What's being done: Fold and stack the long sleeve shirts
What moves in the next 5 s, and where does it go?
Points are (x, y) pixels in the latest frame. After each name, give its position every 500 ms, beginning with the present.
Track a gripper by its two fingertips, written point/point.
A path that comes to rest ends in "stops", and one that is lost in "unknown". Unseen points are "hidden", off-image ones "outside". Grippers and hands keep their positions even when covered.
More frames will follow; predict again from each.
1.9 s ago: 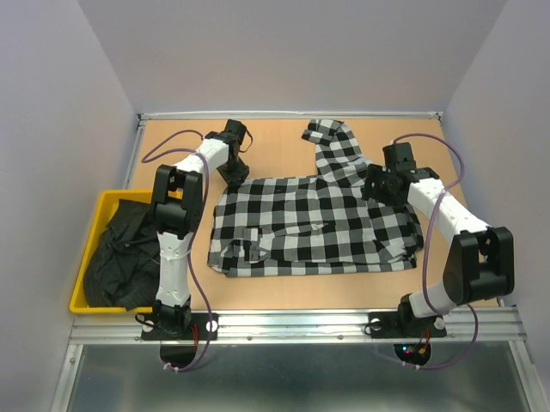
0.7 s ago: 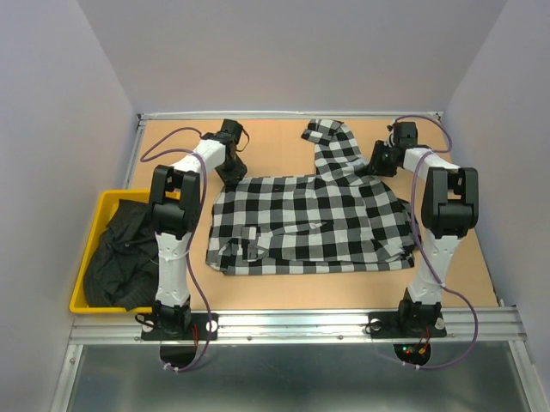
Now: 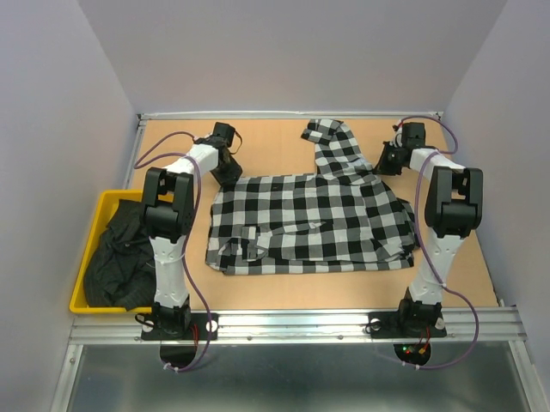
black and white checked shirt: (315, 216) (315, 215) (315, 213) (315, 213) (315, 213) (313, 209) (312, 205) (310, 211) (310, 217) stops
robot's left gripper: (228, 185)/(236, 180) (219, 187)/(232, 177) (221, 177)/(234, 167) (229, 184)/(242, 174) (233, 180)/(235, 179) (228, 176)/(228, 176) (223, 166)/(223, 166) (222, 174)/(222, 174) (218, 197)/(222, 195) (205, 195)/(228, 186) (222, 190)/(244, 184)
robot's right gripper: (376, 172)/(376, 172) (375, 166)/(375, 166) (376, 164)/(376, 164) (376, 164)/(376, 164) (376, 166)/(376, 166) (377, 160)/(377, 160) (378, 155)/(378, 155) (380, 168)/(380, 168) (381, 186)/(382, 186) (374, 175)/(389, 181) (364, 168)/(377, 174)

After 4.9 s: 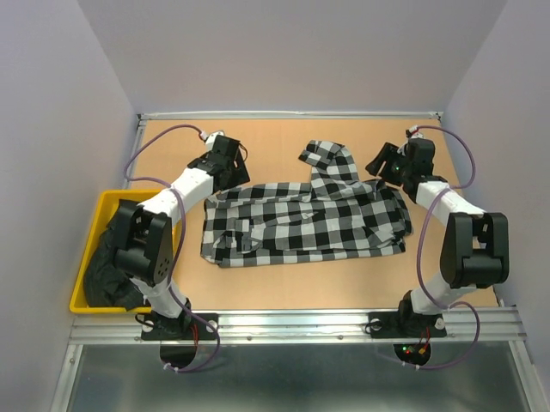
black and white checked shirt: (310, 217) (310, 217) (309, 220) (309, 220) (309, 220) (309, 220) (308, 221) (306, 222) (302, 222) stops
robot's left gripper: (220, 187)/(242, 180) (221, 212)/(242, 206) (218, 217)/(238, 211) (218, 199)/(240, 192) (222, 193)/(244, 188) (220, 193)/(241, 188) (215, 195)/(236, 189) (211, 194)/(220, 191) (196, 198)/(209, 191) (193, 187)/(215, 175) (206, 219)/(227, 208)
robot's right gripper: (365, 167)/(379, 172) (361, 179)/(370, 184) (371, 194)/(372, 194) (363, 180)/(376, 182) (325, 186)/(340, 181) (337, 191)/(339, 190) (345, 196)/(345, 196) (351, 205)/(351, 205) (351, 205)/(353, 204) (341, 193)/(355, 190) (366, 186)/(375, 189)

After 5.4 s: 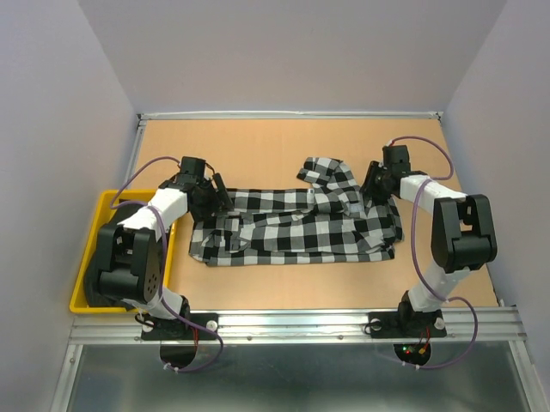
robot's left gripper: (212, 216)/(232, 206) (213, 215)/(232, 205) (211, 208)/(230, 200) (215, 208)/(227, 203) (218, 210)/(219, 210) (206, 220)/(220, 214) (191, 201)/(217, 191) (183, 209)/(209, 201) (183, 205)/(209, 196) stops
robot's right gripper: (362, 191)/(371, 194) (363, 190)/(369, 192) (363, 190)/(369, 192) (365, 189)/(370, 191) (369, 191)/(370, 191) (371, 190)/(373, 191) (336, 161)/(354, 156) (303, 175)/(317, 165) (300, 176)/(309, 169) (305, 169)/(305, 169) (316, 130)/(316, 130)

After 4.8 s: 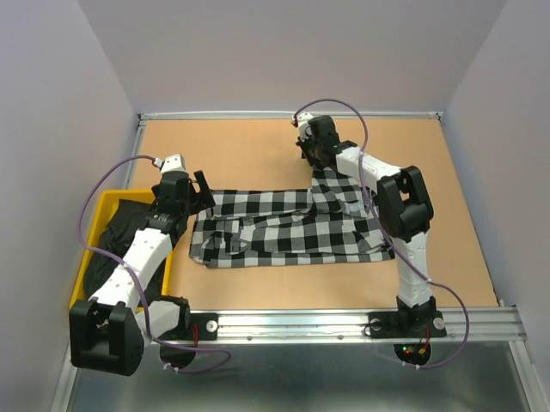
robot's left gripper: (181, 203)/(208, 195) (179, 199)/(206, 190) (183, 200)/(209, 191) (193, 216)/(215, 207) (195, 210)/(217, 201) (196, 207)/(218, 200) (199, 205)/(222, 199) (199, 196)/(222, 191) (204, 200)/(226, 195) (240, 203)/(260, 201) (246, 208)/(265, 206)
robot's right gripper: (310, 154)/(310, 154) (327, 115)/(327, 115) (323, 188)/(323, 188) (316, 229)/(316, 229) (289, 248)/(289, 248) (273, 268)/(273, 268) (301, 274)/(301, 274) (274, 220)/(274, 220) (258, 203)/(271, 186) (321, 189)/(347, 185) (334, 205)/(360, 207)

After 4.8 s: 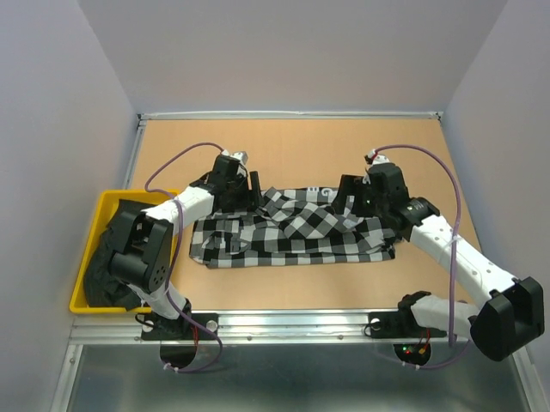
robot's left gripper: (245, 205)/(264, 203) (251, 208)/(268, 205) (252, 208)/(267, 205) (261, 207)/(263, 207) (257, 194)/(257, 194) (246, 198)/(246, 198) (235, 203)/(235, 203) (229, 212)/(229, 212) (217, 217)/(235, 206) (233, 190)/(248, 183) (237, 212)/(250, 204)
robot's right gripper: (334, 203)/(360, 205) (334, 207)/(360, 210) (335, 207)/(361, 210) (336, 207)/(362, 210) (339, 206)/(365, 210) (346, 198)/(370, 204) (347, 191)/(371, 198) (345, 194)/(368, 200) (339, 191)/(361, 197) (307, 183)/(323, 189) (318, 200)/(330, 211)

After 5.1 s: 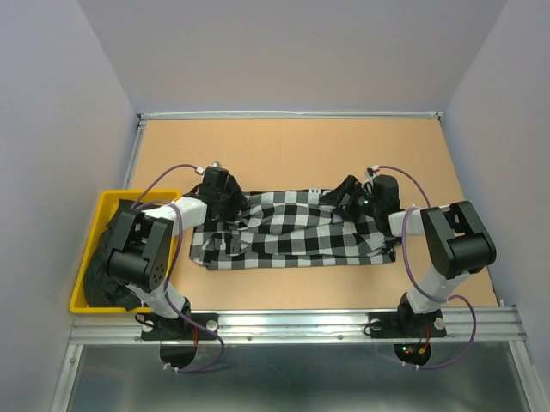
black and white checked shirt: (296, 229) (297, 232) (297, 232) (300, 232) (302, 232) (301, 232) (297, 228) (302, 214) (299, 217) (299, 216) (301, 201)
robot's left gripper: (237, 212)/(250, 204) (231, 214)/(244, 206) (230, 193)/(241, 187) (214, 206)/(225, 198) (216, 191)/(236, 186) (243, 200)/(262, 200) (244, 211)/(262, 209) (264, 241)/(280, 233) (251, 234)/(267, 228) (248, 245)/(257, 243) (254, 248)/(264, 245)
robot's right gripper: (322, 200)/(334, 210) (334, 196)/(347, 205) (331, 181)/(344, 192) (344, 184)/(357, 194) (366, 190)/(384, 200) (373, 235)/(389, 246) (366, 230)/(379, 241) (338, 152)/(352, 159) (332, 168)/(350, 172) (320, 206)/(331, 208) (317, 182)/(327, 183)

